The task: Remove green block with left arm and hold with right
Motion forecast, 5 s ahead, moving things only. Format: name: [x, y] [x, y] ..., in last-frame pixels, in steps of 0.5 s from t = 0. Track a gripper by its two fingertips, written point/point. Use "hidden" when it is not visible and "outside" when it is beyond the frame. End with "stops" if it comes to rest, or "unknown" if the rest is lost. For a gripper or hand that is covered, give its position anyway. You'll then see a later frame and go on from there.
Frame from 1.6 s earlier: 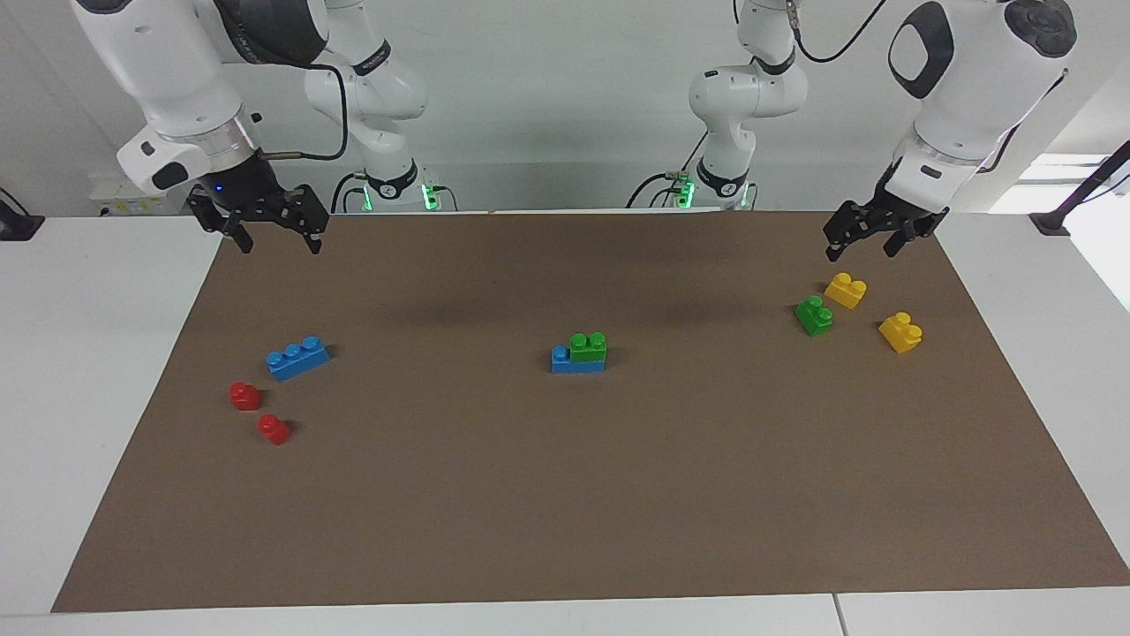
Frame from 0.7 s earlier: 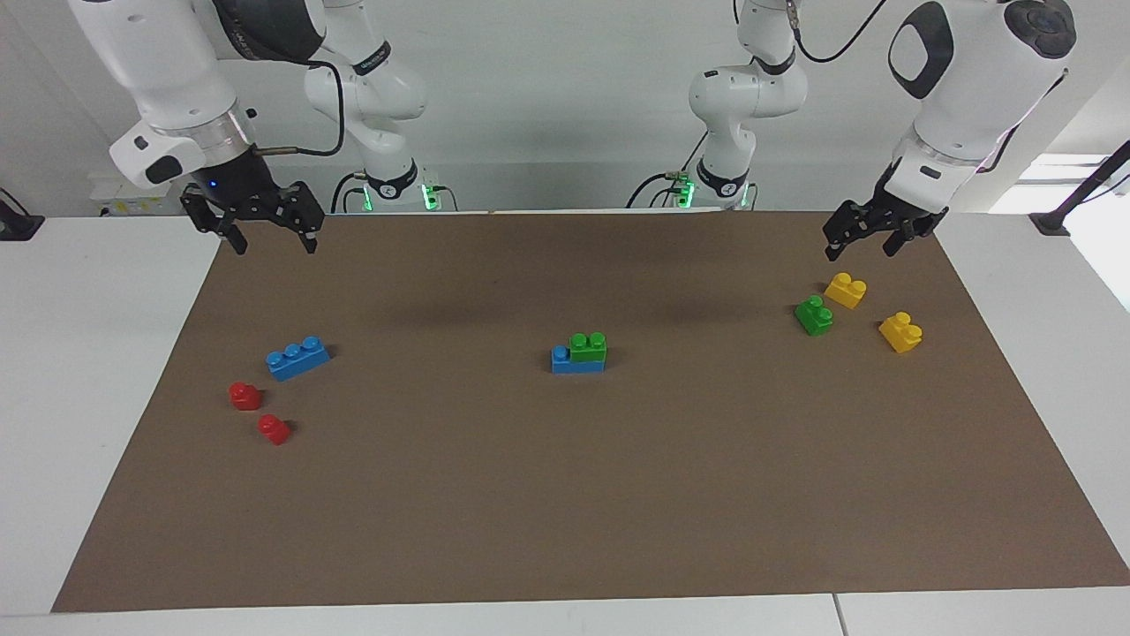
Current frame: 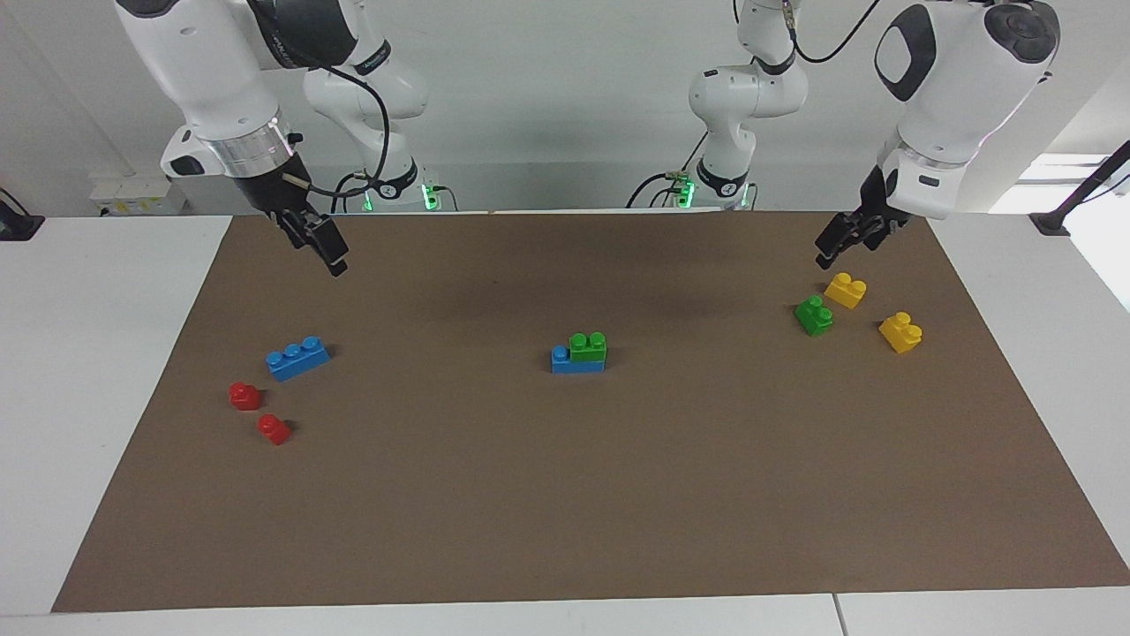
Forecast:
robot's left gripper: [826, 264]/[868, 245] [794, 280]/[814, 247] [758, 283]/[760, 244] [715, 288]/[706, 248] [664, 309]/[654, 270] [635, 329]/[622, 290] [625, 340]/[610, 301] [606, 354]/[592, 315] [603, 359]/[588, 321] stops
robot's right gripper: [304, 245]/[338, 271] [368, 242]/[376, 279] [418, 275]/[422, 318] [453, 297]/[456, 339] [483, 318]/[486, 358] [504, 329]/[508, 368] [527, 335]/[532, 375] [542, 341]/[547, 379] [550, 335]/[555, 373] [554, 338]/[558, 376] [559, 345]/[561, 381]

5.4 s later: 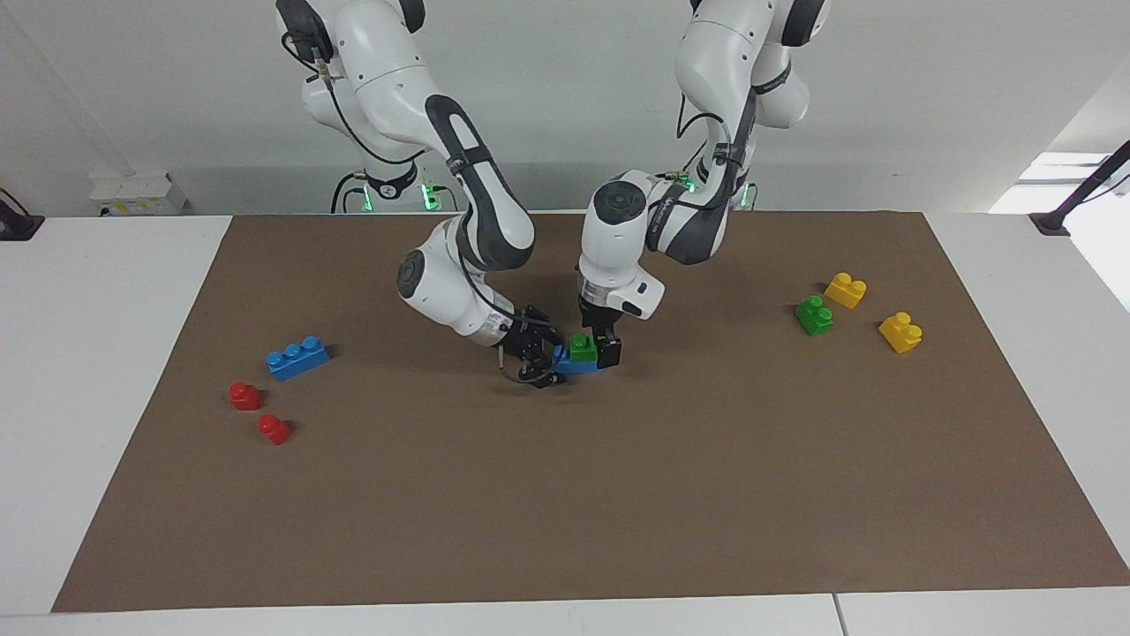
green block: [588, 348] [588, 351] [589, 356] [590, 356] [592, 353] [604, 342] [656, 343] [730, 355] [788, 358] [807, 371] [816, 376]
long blue block: [577, 362] [577, 364] [580, 370] [581, 371] [582, 371] [576, 377] [514, 385] [427, 388] [376, 386] [353, 394] [348, 401]
robot's left gripper: [603, 368]/[588, 330] [604, 368]/[589, 330] [604, 368]/[590, 333] [604, 366]/[598, 351] [604, 365]/[598, 350] [612, 344]/[606, 330] [665, 352]/[659, 337] [757, 370]/[755, 353] [816, 373]/[818, 358] [818, 385]/[820, 371] [828, 391]/[832, 378]
robot's right gripper: [561, 346]/[563, 381] [565, 363]/[565, 378] [567, 365]/[568, 379] [567, 365]/[567, 379] [567, 365]/[568, 380] [570, 371]/[570, 385] [501, 382]/[500, 399] [412, 385]/[410, 402] [352, 381]/[349, 397] [339, 393]/[337, 409] [335, 398]/[333, 414]

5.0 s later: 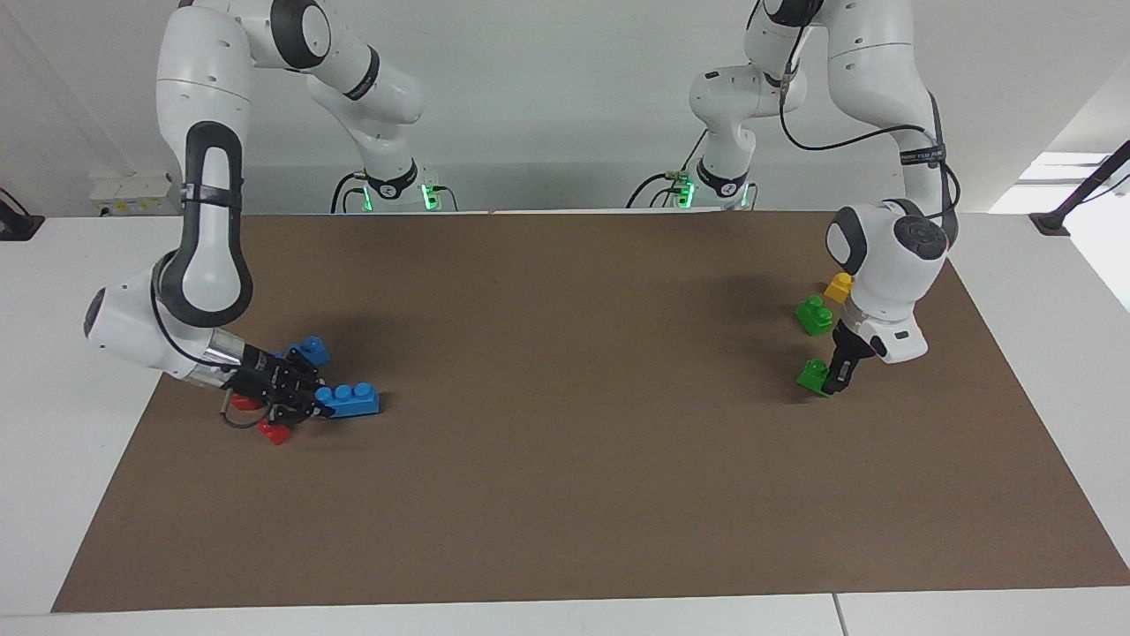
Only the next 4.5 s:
green block: [817, 376] [827, 380] [837, 385] stops
robot's left gripper: [830, 391]/[833, 378] [842, 396]/[846, 383] [850, 401]/[854, 388] [846, 405]/[852, 386] [847, 408]/[858, 374] [855, 382]/[871, 348] [853, 348]/[895, 327] [854, 294]/[909, 286] [852, 271]/[908, 265] [851, 258]/[906, 253]
robot's right gripper: [335, 398]/[333, 414] [327, 398]/[324, 414] [328, 396]/[325, 416] [324, 388]/[318, 423] [312, 372]/[307, 413] [277, 340]/[295, 375] [271, 276]/[326, 288] [255, 228]/[320, 227] [244, 230]/[310, 229] [242, 229]/[308, 229]

